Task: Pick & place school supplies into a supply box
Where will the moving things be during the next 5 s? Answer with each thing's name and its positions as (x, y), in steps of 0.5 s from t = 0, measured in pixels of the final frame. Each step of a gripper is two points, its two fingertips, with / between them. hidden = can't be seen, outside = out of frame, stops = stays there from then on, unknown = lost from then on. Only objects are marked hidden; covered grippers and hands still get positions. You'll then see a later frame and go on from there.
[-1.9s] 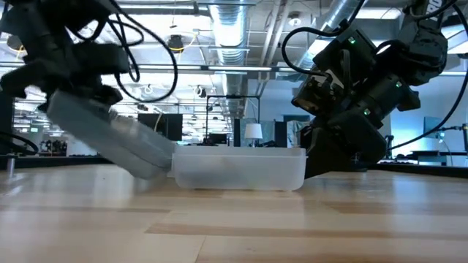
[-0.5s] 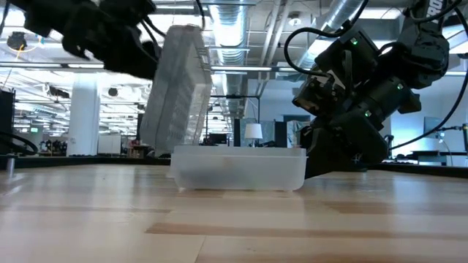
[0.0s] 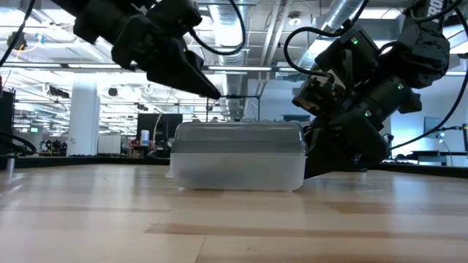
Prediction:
robot's left gripper: (219, 98)/(213, 96) (212, 108)/(207, 107) (172, 141)/(164, 142) (184, 164)/(178, 168) (186, 163)/(180, 166) (191, 159)/(186, 163) stops
robot's right gripper: (288, 184)/(282, 180) (310, 190)/(304, 187) (308, 127)/(300, 126) (277, 126)/(272, 124) (268, 109)/(262, 109) (267, 109)/(261, 112) (274, 126)/(268, 128) (276, 132)/(271, 133) (270, 134)/(265, 134) (278, 117)/(272, 118) (279, 115)/(272, 116)

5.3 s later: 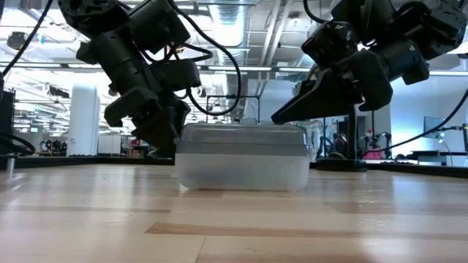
robot's left gripper: (193, 159)/(188, 162) (194, 159)/(190, 162) (194, 159)/(189, 162) (187, 108)/(184, 107) (157, 30)/(155, 28) (150, 18)/(145, 14) (145, 36)/(141, 33) (129, 34)/(124, 30) (122, 46)/(117, 43) (121, 60)/(115, 57) (121, 50)/(115, 48)
robot's right gripper: (280, 117)/(273, 118) (282, 119)/(274, 120) (282, 119)/(274, 120) (295, 56)/(288, 61) (331, 40)/(324, 44) (339, 17)/(333, 22) (374, 31)/(366, 39) (395, 19)/(379, 27) (377, 49)/(365, 55) (370, 65)/(360, 69) (372, 61)/(361, 66)

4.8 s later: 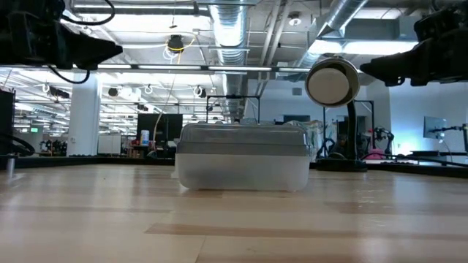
robot's left gripper: (122, 49)/(115, 46) (121, 57)/(114, 55) stops

